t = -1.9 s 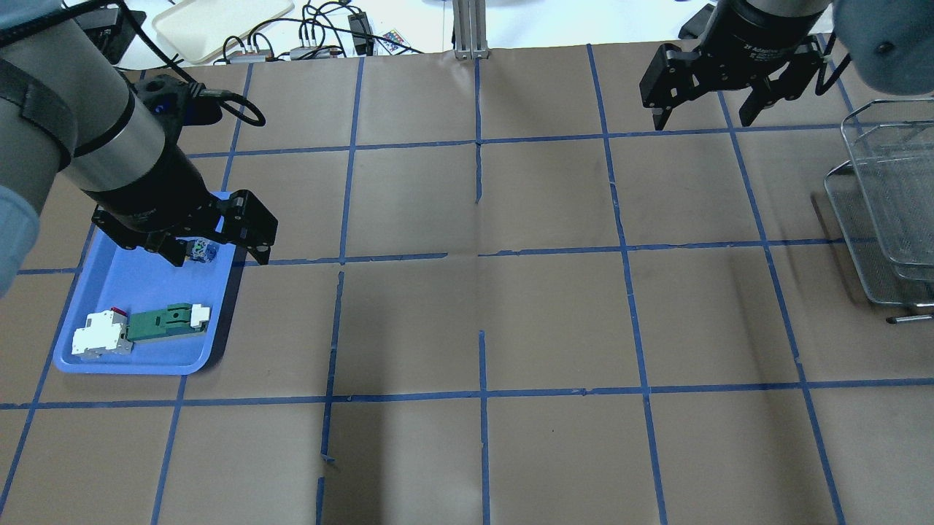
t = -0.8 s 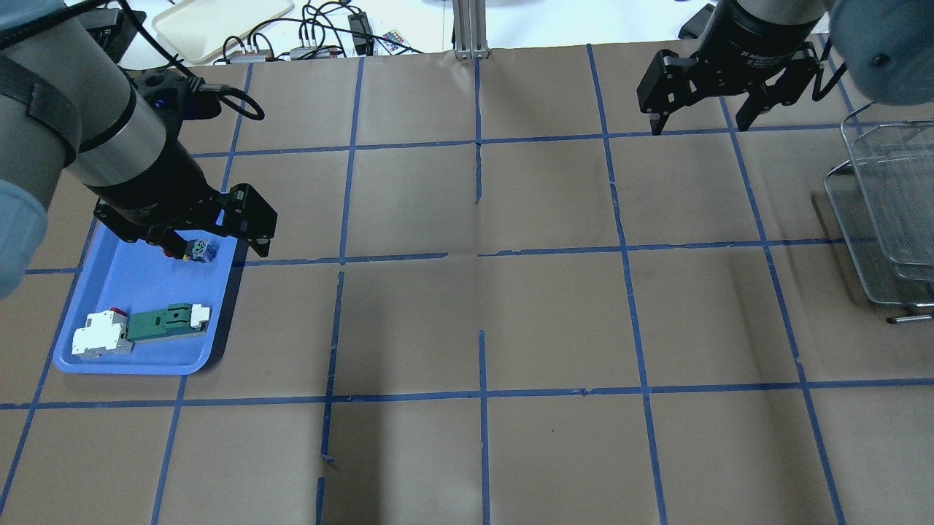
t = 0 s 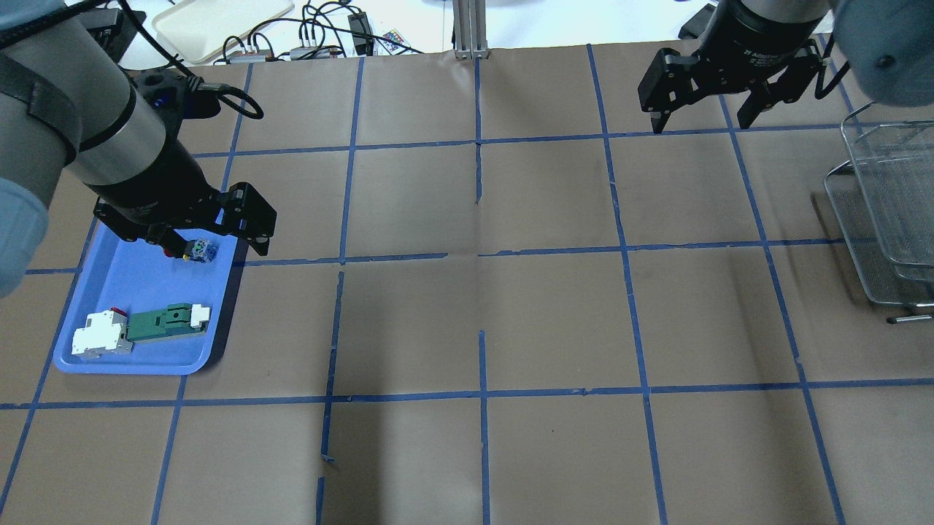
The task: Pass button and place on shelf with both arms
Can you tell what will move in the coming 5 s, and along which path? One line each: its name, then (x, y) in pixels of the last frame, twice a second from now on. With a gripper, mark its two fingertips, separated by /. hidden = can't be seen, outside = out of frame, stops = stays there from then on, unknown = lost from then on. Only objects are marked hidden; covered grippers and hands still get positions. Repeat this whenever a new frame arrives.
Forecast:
robot's left gripper: (187, 252)/(264, 249) (157, 249)/(234, 240) (39, 245)/(111, 217) (6, 256)/(59, 210) (73, 246)/(101, 196) (125, 251)/(142, 203) (141, 262)/(156, 215) (150, 270)/(165, 224) (161, 279)/(175, 235) (171, 273)/(179, 248) (169, 274)/(176, 255)

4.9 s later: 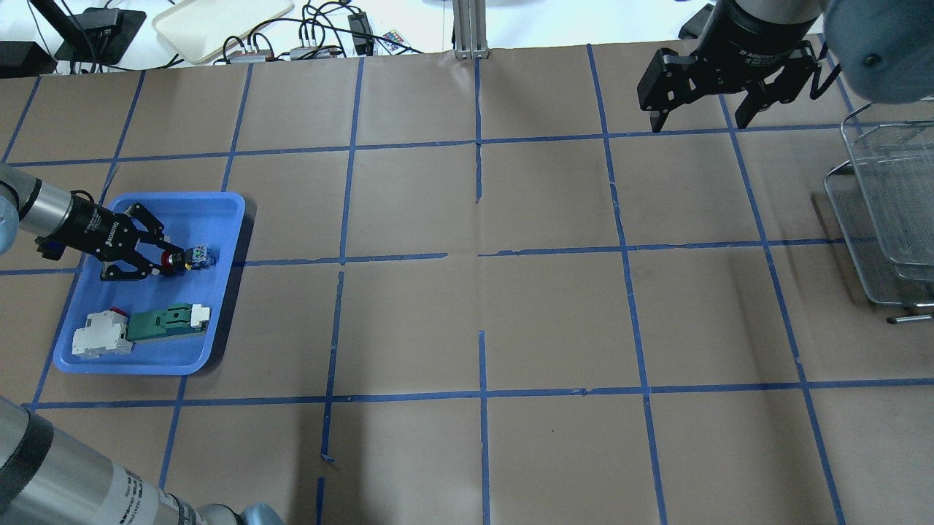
red push button: (187, 260) (170, 246) (225, 197) (316, 167) (415, 164) (478, 164) (508, 158) (520, 154) (528, 154) (536, 157) (537, 157)
robot's left gripper: (172, 273)/(179, 254) (153, 264)/(162, 245) (194, 201)/(205, 180) (297, 177)/(309, 154) (396, 184)/(407, 161) (458, 185)/(467, 160) (487, 180)/(495, 155) (496, 175)/(504, 148) (505, 178)/(514, 151) (512, 182)/(521, 154) (513, 181)/(521, 153)
robot's right gripper: (659, 126)/(737, 122) (659, 125)/(737, 121) (658, 121)/(736, 117) (660, 117)/(739, 113) (643, 118)/(719, 109) (615, 132)/(671, 94) (584, 157)/(609, 98) (584, 170)/(594, 108) (574, 175)/(581, 114) (570, 192)/(576, 133) (565, 202)/(570, 143)

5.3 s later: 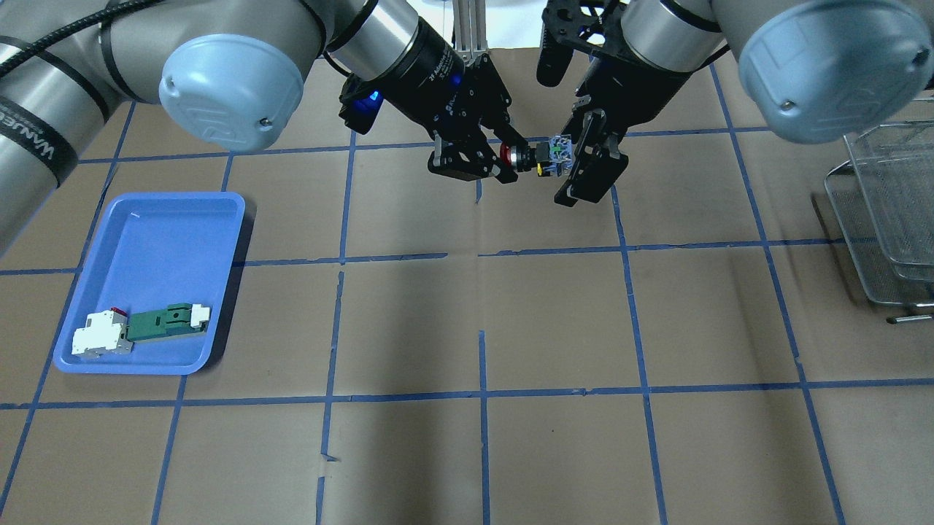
red push button: (537, 156) (537, 155) (536, 155) (535, 155) (533, 153) (533, 153) (577, 139) (712, 128) (890, 151) (921, 163) (921, 178)
robot's left gripper: (513, 180)/(521, 152) (513, 179)/(521, 151) (512, 179)/(521, 151) (512, 178)/(520, 150) (510, 177)/(519, 147) (488, 184)/(507, 116) (350, 170)/(389, 112) (201, 163)/(263, 123) (158, 174)/(231, 157) (191, 226)/(264, 220) (179, 213)/(254, 213)
robot's right gripper: (563, 202)/(567, 143) (558, 196)/(563, 143) (551, 193)/(557, 143) (548, 185)/(552, 158) (547, 181)/(551, 155) (548, 180)/(551, 154) (586, 167)/(589, 139) (730, 150)/(727, 122) (927, 170)/(917, 144) outside outside

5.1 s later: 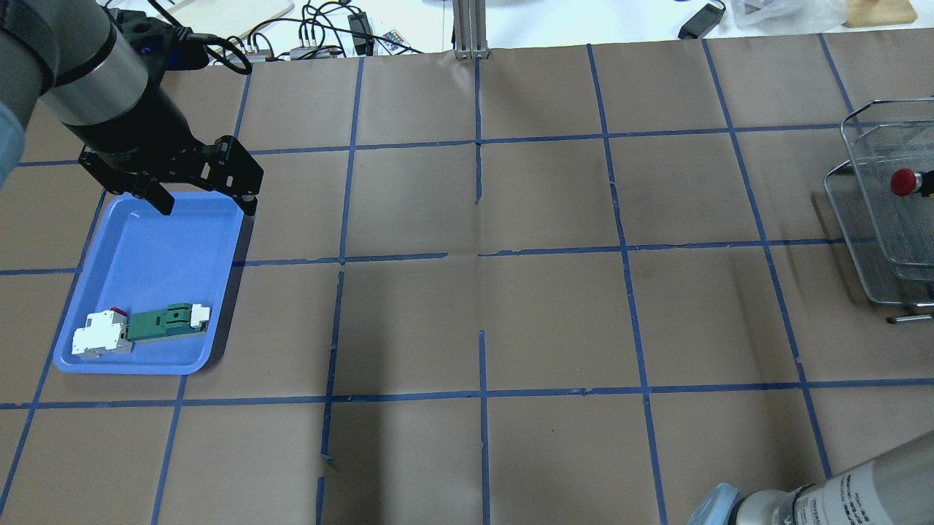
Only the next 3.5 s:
robot's left gripper: (175, 210)/(251, 210) (171, 210)/(248, 210) (170, 208)/(248, 208) (170, 204)/(248, 205) (157, 204)/(236, 202) stops
robot's right gripper: outside outside (843, 128)/(855, 75) (654, 127)/(699, 84) (647, 134)/(718, 113) (659, 139)/(735, 126) (664, 134)/(741, 121) (666, 132)/(744, 119)

